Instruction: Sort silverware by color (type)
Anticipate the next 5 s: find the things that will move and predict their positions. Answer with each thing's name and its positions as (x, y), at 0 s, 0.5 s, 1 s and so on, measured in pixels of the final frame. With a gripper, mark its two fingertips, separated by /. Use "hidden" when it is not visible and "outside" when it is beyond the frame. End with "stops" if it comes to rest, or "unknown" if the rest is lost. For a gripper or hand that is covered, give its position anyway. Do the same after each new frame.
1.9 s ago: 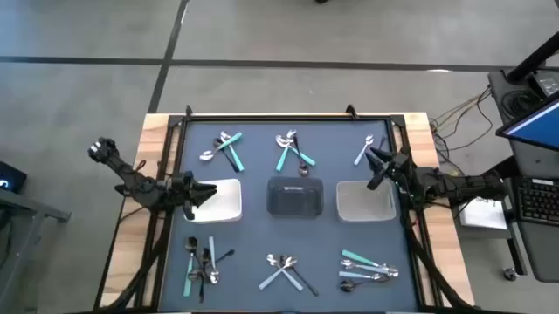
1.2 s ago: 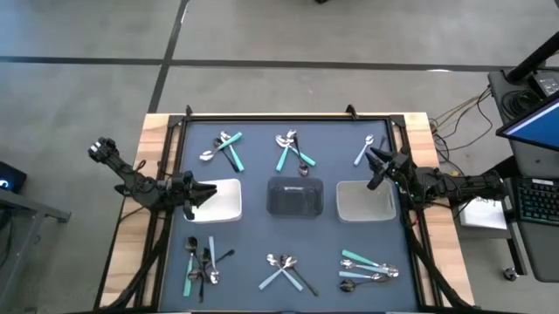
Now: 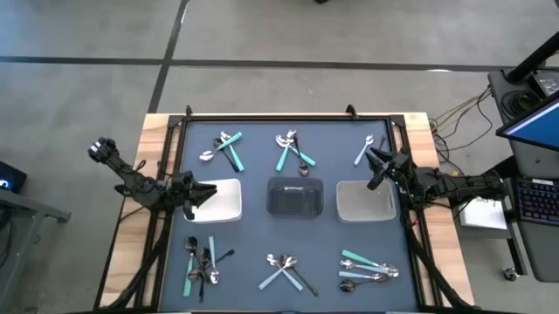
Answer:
robot's right gripper: (364, 155)/(368, 150) (364, 155)/(368, 150) (364, 155)/(368, 150) (364, 155)/(368, 150) (364, 155)/(368, 150) (365, 152)/(368, 148) (367, 149)/(369, 146) (369, 141)/(371, 139) (355, 136)/(359, 133) (337, 133)/(341, 132) (317, 140)/(322, 139)

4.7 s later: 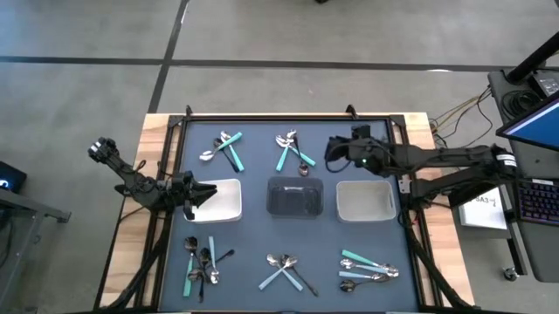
black metal spoon: (300, 156) (300, 156) (300, 156) (300, 156) (300, 156) (300, 156) (304, 154) (315, 151) hidden hidden hidden
robot's right gripper: (330, 137)/(335, 136) (306, 143)/(310, 141) (299, 145)/(303, 143) (293, 144)/(298, 142) (298, 146)/(302, 144) (299, 147)/(303, 145) (303, 146)/(303, 145) (307, 134)/(307, 134) (350, 170)/(350, 170) (364, 190)/(364, 189) (366, 193)/(366, 193)

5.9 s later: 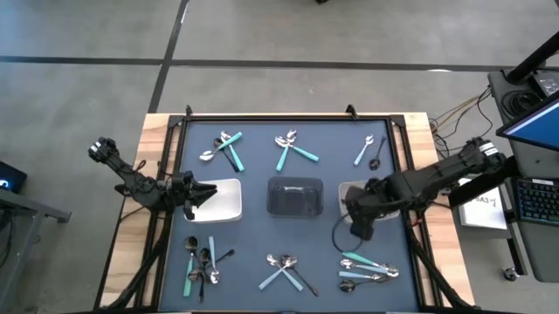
teal-handled spoon: (370, 263) (370, 263) (370, 263) (370, 263) (371, 261) (372, 254) (351, 233) (316, 205) (300, 195) (297, 198) (293, 201)
robot's right gripper: (358, 219)/(359, 214) (354, 257)/(355, 251) (356, 260)/(357, 254) (358, 260)/(358, 254) (357, 257)/(358, 254) (361, 248)/(362, 245) (331, 236)/(332, 233) (292, 195)/(293, 193) (288, 189)/(290, 184) (293, 204)/(295, 200) (307, 235)/(309, 231)

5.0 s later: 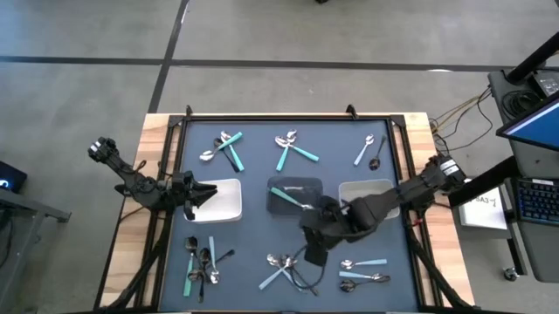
light-blue-handled spoon: (363, 263) hidden hidden hidden hidden (362, 263) (362, 263) (362, 257) (341, 244) (295, 214) (263, 193)
robot's left gripper: (217, 187)/(217, 190) (215, 182)/(216, 185) (214, 180)/(215, 182) (210, 188)/(208, 189) (211, 184)/(209, 186) (220, 178)/(221, 181) (230, 178)/(232, 183) (230, 178)/(233, 182) (227, 190)/(231, 194) (241, 216)/(242, 220) (247, 204)/(249, 209)
robot's right gripper: (307, 235)/(309, 231) (341, 243)/(343, 239) (357, 260)/(361, 254) (370, 262)/(373, 256) (373, 263)/(374, 258) (367, 266)/(368, 260) (364, 265)/(364, 260) (365, 259)/(365, 259) (347, 251)/(347, 250) (293, 215)/(293, 214) (259, 188)/(260, 187)

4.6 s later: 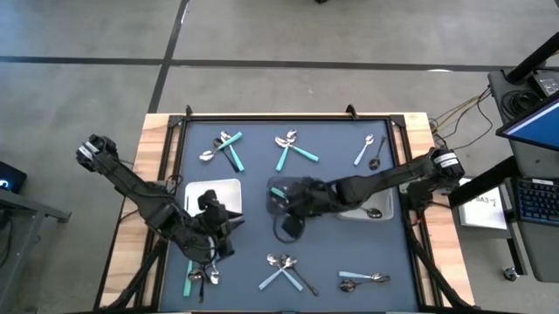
light-blue-handled spoon: (285, 207) (258, 190) (255, 190) (254, 190) (254, 190) (254, 191) hidden hidden hidden (216, 207) (216, 207)
robot's left gripper: (243, 215)/(245, 220) (249, 203)/(251, 207) (251, 193)/(254, 197) (254, 190)/(258, 193) (256, 190)/(257, 190) (254, 191)/(255, 192) (211, 198)/(212, 199) (198, 202)/(199, 203) (200, 201)/(203, 207) (219, 207)/(222, 215) (227, 200)/(230, 208)
robot's right gripper: (282, 208)/(283, 208) (256, 188)/(256, 188) (253, 188)/(254, 187) (253, 188)/(253, 187) (252, 187)/(252, 187) (258, 192)/(260, 186) (300, 211)/(303, 204) (328, 244)/(331, 237) (338, 257)/(341, 250) (354, 278)/(357, 271) (356, 277)/(357, 270)

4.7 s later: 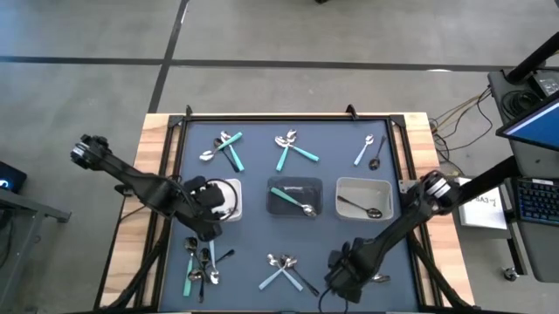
light-blue-handled spoon: (362, 277) (362, 277) (362, 276) (340, 247) (318, 219) (290, 200) (279, 200) (276, 199) (242, 190) hidden hidden
robot's left gripper: (223, 205)/(226, 213) (228, 198)/(231, 206) (228, 196)/(232, 205) (228, 198)/(231, 206) (254, 208)/(256, 218) (261, 190)/(265, 199) (267, 189)/(271, 197) (268, 190)/(269, 191) (255, 185)/(256, 186) (214, 187)/(214, 188) (209, 188)/(210, 192)
robot's right gripper: (355, 279)/(357, 272) (356, 276)/(358, 270) (357, 267)/(357, 266) (354, 248)/(354, 247) (317, 216)/(318, 215) (279, 194)/(280, 193) (270, 196)/(270, 195) (270, 195)/(271, 193) (281, 203)/(286, 193) (321, 224)/(324, 217) (340, 253)/(343, 245)

